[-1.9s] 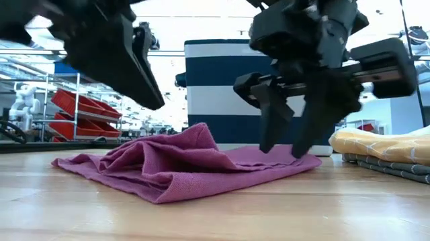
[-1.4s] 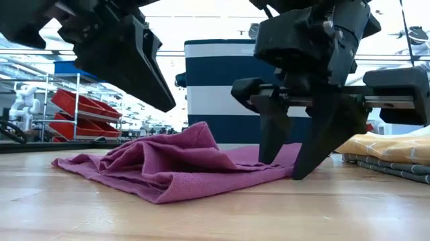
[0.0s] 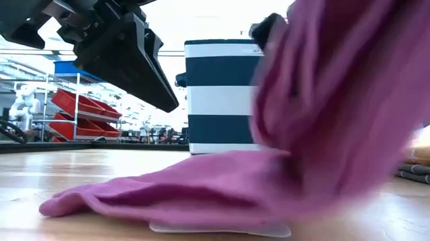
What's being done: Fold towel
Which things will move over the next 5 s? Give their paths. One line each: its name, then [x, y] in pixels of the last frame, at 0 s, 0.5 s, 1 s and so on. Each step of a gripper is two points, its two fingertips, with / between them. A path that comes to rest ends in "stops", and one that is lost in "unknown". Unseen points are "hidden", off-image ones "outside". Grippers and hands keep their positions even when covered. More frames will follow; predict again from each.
purple towel: [289, 144] [290, 168] [296, 158] [291, 153] [269, 151] [253, 151] [247, 151] [247, 151] [247, 151] [247, 151] [251, 151]
robot's left gripper: [176, 106]/[172, 108] [183, 107]/[180, 109] [205, 173]/[204, 178] [213, 176]/[212, 183] [215, 176]/[214, 182] [212, 177]/[211, 184] [211, 178]/[210, 185] [210, 179]/[209, 186] stops
robot's right gripper: [317, 43]/[317, 43] [321, 102]/[321, 102] [304, 77]/[304, 77] [289, 74]/[287, 75] [241, 102]/[219, 104] [259, 107]/[234, 105] [317, 128]/[284, 126] [344, 147]/[305, 143] [320, 126]/[289, 119] [328, 150]/[299, 141] [317, 166]/[301, 155]

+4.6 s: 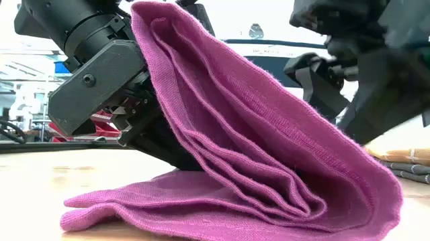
purple towel: [247, 151] [252, 151] [250, 149] [239, 156] [225, 163] [214, 169] [204, 174] [200, 172] [200, 173] [189, 171] [188, 171]
robot's left gripper: [210, 179]/[209, 186] [208, 180]/[207, 187] [207, 181]/[206, 188] [197, 124]/[193, 129] [147, 122]/[139, 127] [131, 121]/[120, 126] [136, 118]/[126, 122] [147, 134]/[134, 138] [156, 166]/[144, 172] [170, 158]/[157, 164] [205, 145]/[199, 150]
robot's right gripper: [328, 153]/[299, 143] [316, 160]/[305, 153] [296, 112]/[295, 112] [271, 104]/[271, 104] [248, 100]/[248, 99] [232, 102]/[222, 91] [269, 90]/[242, 95] [322, 118]/[268, 115] [290, 189]/[245, 162] [315, 178]/[271, 157] [392, 138]/[357, 129]

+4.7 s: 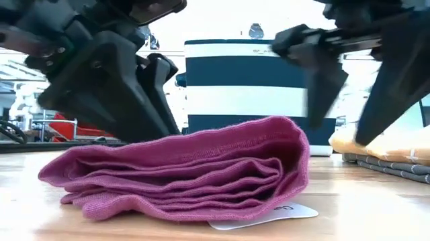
purple towel: [188, 171] [188, 171] [191, 172] [197, 172] [195, 172] [184, 169] [179, 167] [154, 177] [136, 179] [121, 175] [113, 174]
yellow checked towel: [390, 147] [390, 147] [390, 147] [389, 147] [388, 148] [384, 150] [382, 151] [382, 151] [379, 151] [375, 153] [361, 154]
gray checked towel: [395, 168] [395, 168] [395, 167] [395, 168] [394, 169] [389, 175] [386, 179] [386, 179] [381, 180] [373, 182] [357, 181]
robot's left gripper: [179, 152]/[168, 157] [217, 142]/[214, 147] [225, 160]/[223, 166] [230, 176]/[228, 183] [224, 180]/[222, 187] [193, 193]/[189, 201] [200, 185]/[197, 192] [221, 169]/[216, 177] [228, 167]/[217, 175] [210, 180]/[194, 185] [191, 191]/[178, 197]
robot's right gripper: [350, 140]/[307, 130] [415, 152]/[377, 139] outside/[422, 122] outside outside [368, 155]/[343, 147] [372, 138]/[345, 131] outside outside outside [406, 136]/[366, 140]

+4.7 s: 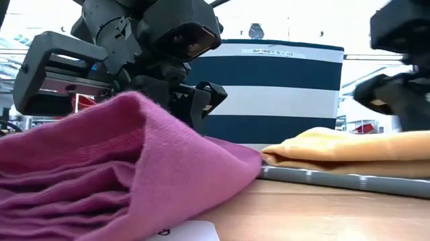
purple towel: [104, 174] [120, 174] [135, 174] [149, 173] [114, 171] [114, 117] [205, 105] [272, 100] [305, 108] [338, 115] [338, 118]
yellow checked towel: [361, 154] [361, 154] [360, 154] [359, 154] [355, 153] [351, 151] stops
gray checked towel: [357, 181] [357, 181] [356, 181] [356, 181] [352, 181] [348, 179] stops
robot's left gripper: [196, 187]/[178, 192] [191, 192]/[178, 198] [212, 183]/[200, 188] [216, 181]/[204, 186] [208, 178]/[196, 183] [208, 87]/[200, 86] [187, 76]/[180, 77] stops
robot's right gripper: outside/[418, 157] [407, 101]/[354, 109] [343, 82]/[300, 82] [297, 166]/[255, 140] [221, 174]/[212, 163] [183, 81]/[183, 81] [213, 55]/[213, 55] [272, 41]/[272, 41] [309, 47]/[309, 47] [360, 119]/[360, 119] [388, 116]/[363, 108]

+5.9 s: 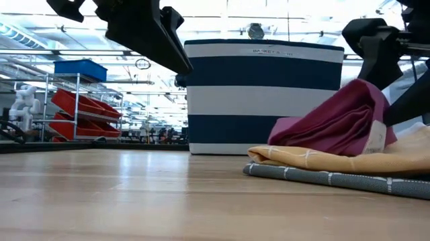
purple towel: [338, 124] [327, 112] [333, 108] [368, 124] [378, 127] [378, 128] [378, 128] [378, 128] [378, 129] [378, 131] [372, 122]
robot's left gripper: [190, 72]/[185, 72] [194, 73]/[188, 72] [194, 73]/[188, 73] [194, 73]/[189, 73] [197, 70]/[193, 70] [219, 69]/[215, 66] [289, 102]/[289, 105] [311, 99]/[313, 104] [299, 123]/[299, 129] [298, 124]/[298, 130] [294, 130]/[293, 136]
robot's right gripper: [378, 121]/[347, 107] [341, 117]/[339, 116] [331, 70]/[331, 70] [421, 133]/[421, 133] outside outside/[414, 66] outside/[405, 57] [421, 32]/[383, 42] [393, 125]/[363, 121] [386, 153]/[362, 146] [359, 142]/[359, 142]

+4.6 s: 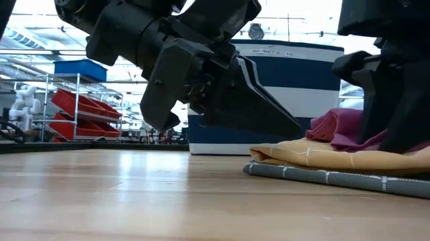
purple towel: [378, 131] [370, 119] [336, 105] [339, 127] [332, 132] [312, 133] [312, 131] [312, 134] [288, 133] [266, 134] [259, 134]
yellow checked towel: [351, 156] [350, 154] [349, 154] [349, 156] [347, 156] [343, 155] [339, 155] [339, 155] [323, 151] [300, 147] [292, 146]
gray checked towel: [347, 179] [347, 179] [347, 179] [347, 179] [345, 181] [341, 184] [341, 184] [341, 184] [327, 180] [306, 169] [299, 165]
robot's left gripper: [298, 125]/[298, 130] [294, 131]/[293, 137] [296, 130]/[293, 136] [290, 137]/[285, 144] [287, 134]/[279, 142] [261, 161]/[247, 172] [220, 189]/[198, 206] [229, 185]/[211, 200] [232, 183]/[215, 197] [224, 187]/[205, 202] [252, 165]/[240, 179]
robot's right gripper: [381, 152]/[363, 146] [345, 130]/[344, 130] [282, 86]/[282, 86] [315, 93]/[298, 92] [380, 126]/[357, 119] [377, 147]/[349, 145] [339, 120]/[318, 127] outside [388, 189]/[354, 180] [248, 125]/[243, 128] [299, 49]/[276, 64]

